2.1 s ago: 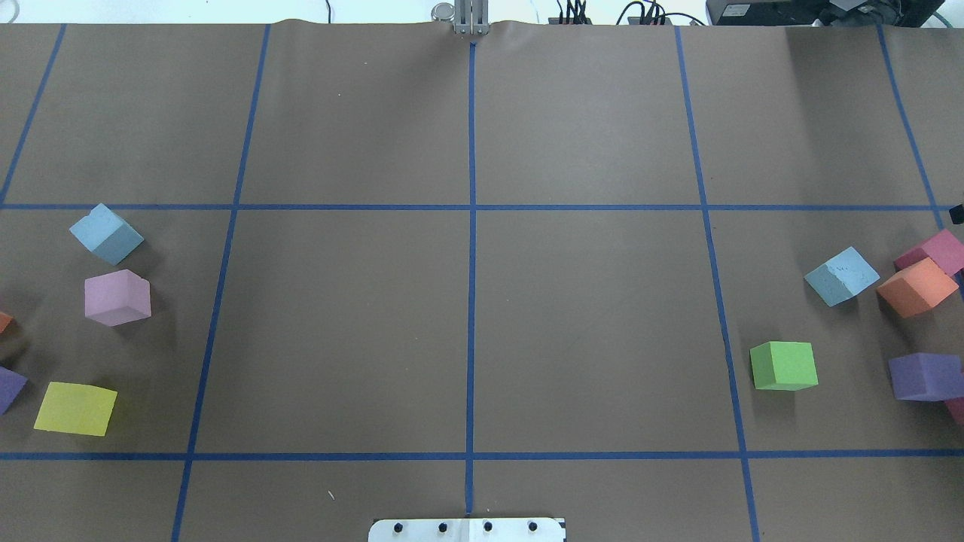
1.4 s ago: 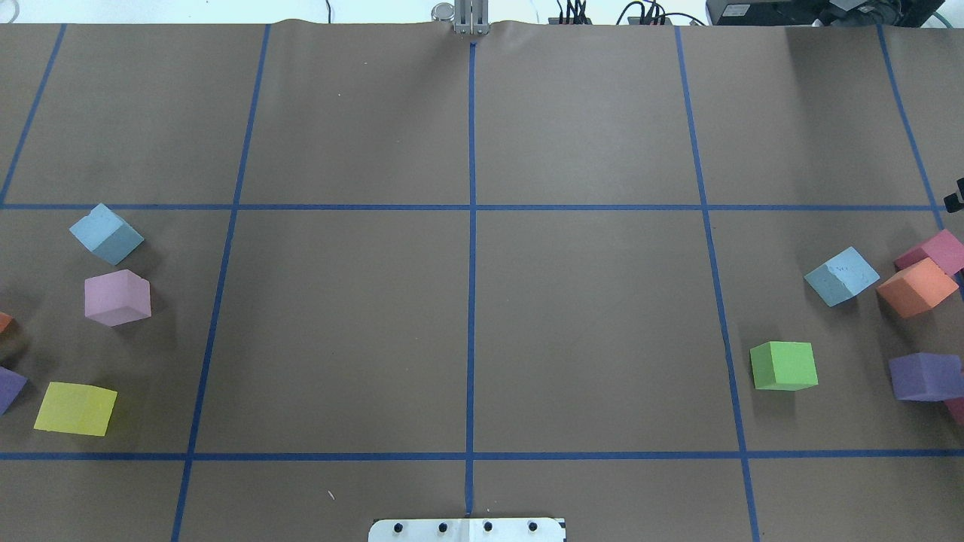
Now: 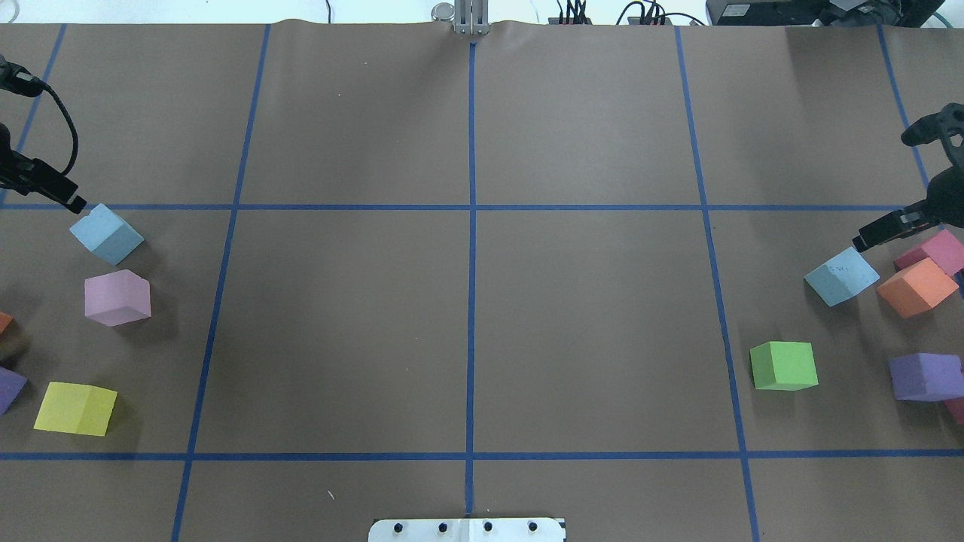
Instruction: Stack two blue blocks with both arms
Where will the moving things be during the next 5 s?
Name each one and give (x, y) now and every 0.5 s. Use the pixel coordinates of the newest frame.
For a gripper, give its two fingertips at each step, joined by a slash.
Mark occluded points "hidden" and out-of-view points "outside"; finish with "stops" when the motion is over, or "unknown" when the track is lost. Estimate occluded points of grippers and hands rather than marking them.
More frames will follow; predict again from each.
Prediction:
robot's left gripper: (29, 190)/(78, 207) (49, 188)/(96, 207) (57, 196)/(103, 216) (68, 193)/(112, 214) (69, 198)/(112, 219) (63, 206)/(107, 226) (74, 212)/(118, 232) stops
robot's right gripper: (860, 244)/(912, 227) (836, 257)/(885, 236) (834, 264)/(879, 239) (831, 263)/(876, 238) (830, 262)/(873, 237) (831, 266)/(873, 238) (837, 272)/(878, 245) (838, 278)/(879, 252) (830, 287)/(871, 261) (827, 294)/(865, 269) (820, 290)/(848, 270)

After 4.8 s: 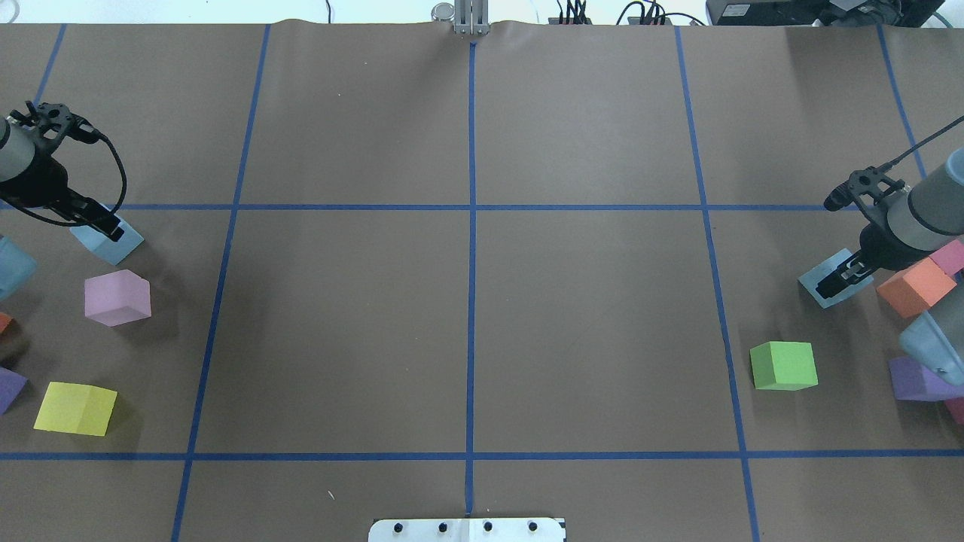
light blue block: (107, 235) (107, 235) (109, 235) (112, 237) (116, 240) (128, 235) (153, 218) (204, 211) (254, 203) (302, 200) (346, 202)
light blue block: (836, 277) (823, 271) (788, 245) (716, 235) (645, 226) (579, 229) (525, 234) (504, 237) (483, 241) (472, 243) (472, 243)
robot's left gripper: (74, 216)/(118, 236) (74, 216)/(118, 236) (70, 218)/(113, 239) (78, 223)/(120, 243) (94, 229)/(131, 248) (115, 227)/(140, 240) (139, 203)/(166, 211) (189, 182)/(221, 182) (255, 190)/(287, 185) (281, 198)/(313, 193) (316, 205)/(348, 199)
robot's right gripper: (823, 293)/(853, 272) (814, 283)/(837, 266) (778, 254)/(802, 239) (706, 230)/(735, 220) (633, 228)/(664, 223) (562, 231)/(594, 230) (506, 234)/(538, 234) (478, 238)/(510, 238) (460, 243)/(491, 241) (456, 246)/(490, 245) (454, 223)/(509, 222)

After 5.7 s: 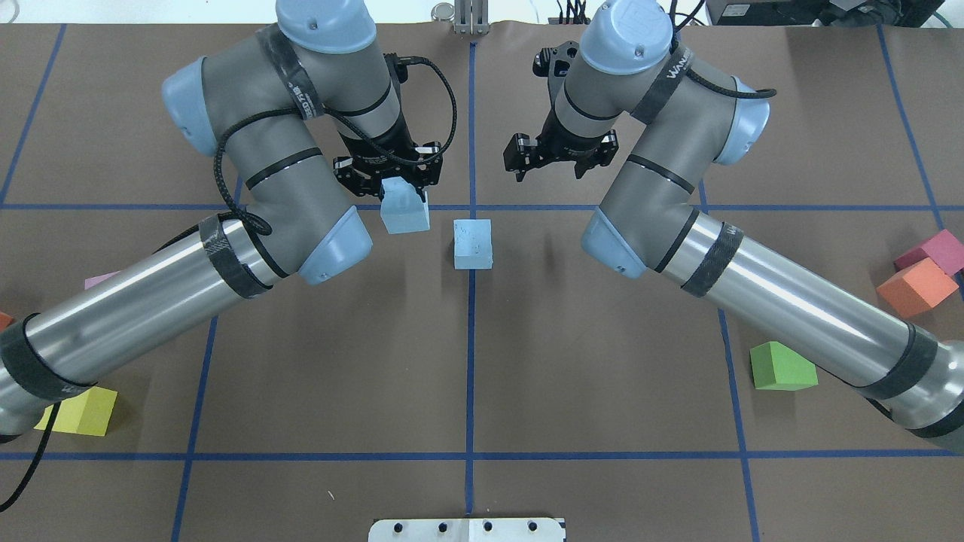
light blue block: (404, 205) (429, 213) (453, 220) (466, 224) stops
robot's left gripper: (387, 202)/(419, 197) (423, 214)/(455, 211) (443, 218)/(476, 215) (450, 220)/(483, 217) (443, 219)/(490, 215) (434, 207)/(492, 203) (361, 149)/(421, 147) (121, 64)/(180, 80) outside outside outside
robot's right gripper: (520, 177)/(574, 174) (550, 170)/(603, 165) (560, 171)/(612, 165) (562, 172)/(614, 165) (562, 172)/(615, 166) (575, 157)/(628, 150) (667, 103)/(724, 99) (847, 106)/(909, 98) outside outside outside

